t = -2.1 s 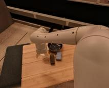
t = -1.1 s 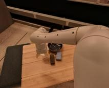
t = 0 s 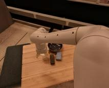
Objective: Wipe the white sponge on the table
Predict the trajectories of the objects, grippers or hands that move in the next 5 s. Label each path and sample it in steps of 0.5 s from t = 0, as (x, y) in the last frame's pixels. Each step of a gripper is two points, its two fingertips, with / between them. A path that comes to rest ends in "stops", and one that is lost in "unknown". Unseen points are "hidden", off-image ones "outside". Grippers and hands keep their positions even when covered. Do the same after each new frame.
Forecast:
robot's right gripper: (38, 59)/(48, 57) (40, 50)/(50, 49) (41, 47)/(51, 46) (46, 49)/(56, 48) (53, 49)/(63, 50) (59, 50)/(69, 53) (58, 53)/(68, 55) (58, 55)/(67, 57) (58, 52)/(67, 55) (59, 54)/(68, 57) (58, 54)/(66, 58)

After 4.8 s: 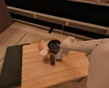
gray-white sponge: (59, 56) (59, 56) (59, 56) (60, 56) (61, 58) (65, 59) (67, 57) (63, 55) (60, 56) (59, 59) (61, 61)
robot's right gripper: (59, 54)/(67, 57) (57, 55)/(65, 58) (57, 56)/(64, 59) (60, 57)/(62, 58) (60, 58)/(61, 59) (66, 60)/(67, 60) (67, 58)/(68, 58) (63, 55)/(64, 55) (59, 56)/(60, 57) (60, 59)/(60, 59) (62, 62)/(63, 62)

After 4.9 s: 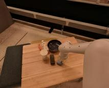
gray-white sponge: (61, 61) (65, 61) (65, 58) (63, 56) (59, 56) (57, 57) (61, 59) (64, 59) (64, 56) (61, 56) (59, 58)
black rectangular remote: (52, 60) (52, 60) (52, 60) (52, 60) (52, 60) (51, 61) (51, 62) stops
robot's right gripper: (61, 62)/(62, 62) (65, 61)/(66, 62) (65, 59)/(66, 59) (64, 56)/(64, 56) (59, 56)/(60, 56) (57, 59)/(57, 59) (60, 62)/(61, 62) (64, 60)/(65, 60) (64, 57)/(65, 57) (60, 57)/(61, 57) (59, 59)/(60, 59)

